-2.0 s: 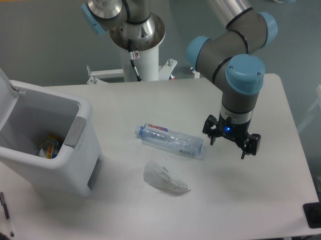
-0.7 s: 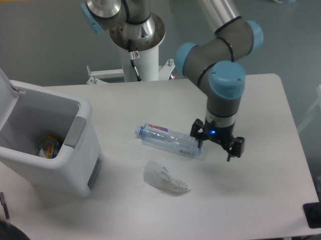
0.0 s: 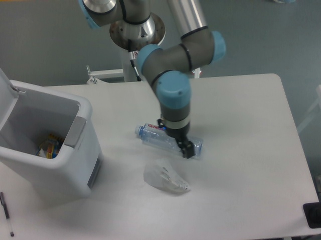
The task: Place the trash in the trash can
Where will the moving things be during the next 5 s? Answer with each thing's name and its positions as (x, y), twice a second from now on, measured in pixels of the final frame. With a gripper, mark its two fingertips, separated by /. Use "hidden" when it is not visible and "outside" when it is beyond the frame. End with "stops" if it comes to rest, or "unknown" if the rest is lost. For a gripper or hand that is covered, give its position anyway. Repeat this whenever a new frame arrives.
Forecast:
clear plastic water bottle: (171, 141) (171, 141) (171, 141) (171, 141) (171, 140) (175, 139) (184, 139) (187, 141) (190, 144) (183, 151) (149, 145)
gripper: (185, 155)/(171, 134) (151, 153)/(145, 129) (149, 149)/(146, 126) (149, 144)/(147, 121) (149, 142)/(146, 124) (150, 146)/(146, 131) (161, 147)/(157, 139) (163, 145)/(157, 138) (170, 143)/(162, 136) (173, 151)/(164, 145) (144, 145)/(133, 137)

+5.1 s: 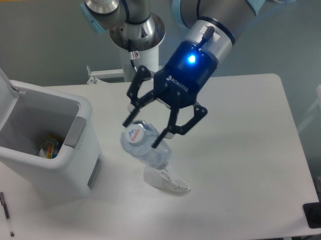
clear plastic water bottle: (145, 145) (97, 129) (48, 113) (29, 110) (32, 126) (42, 139) (62, 140) hidden hidden hidden hidden
gripper: (140, 143)/(129, 135) (110, 128)/(99, 118) (33, 110)/(23, 99) (8, 107)/outside (12, 128)/outside (34, 134)/(15, 103) (106, 139)/(78, 111) (162, 162)/(133, 138) (193, 175)/(165, 156) (185, 174)/(156, 163) (178, 173)/(149, 169)

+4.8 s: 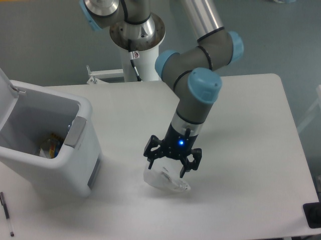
crumpled white wrapper: (165, 178) (165, 178) (166, 179) (169, 186) (168, 194) (167, 205) (149, 205) (114, 188) (82, 166) (55, 141) (42, 134)
gripper: (180, 175)/(151, 167) (178, 174)/(149, 173) (179, 180)/(154, 181) (170, 182)/(160, 183) (168, 189)/(161, 190) (167, 196)/(163, 196) (161, 203)/(157, 203) (125, 176)/(120, 175) (90, 156)/(83, 154) (63, 127)/(54, 123) (48, 125)/(34, 118)

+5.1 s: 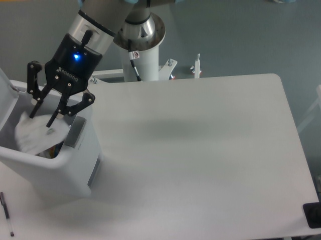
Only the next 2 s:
crumpled white wrapper: (40, 134) (48, 142) stops
gripper: (48, 126)/(31, 117) (62, 129)/(26, 107) (114, 137)/(77, 123) (181, 134)/(143, 125) (232, 154)/(199, 147)

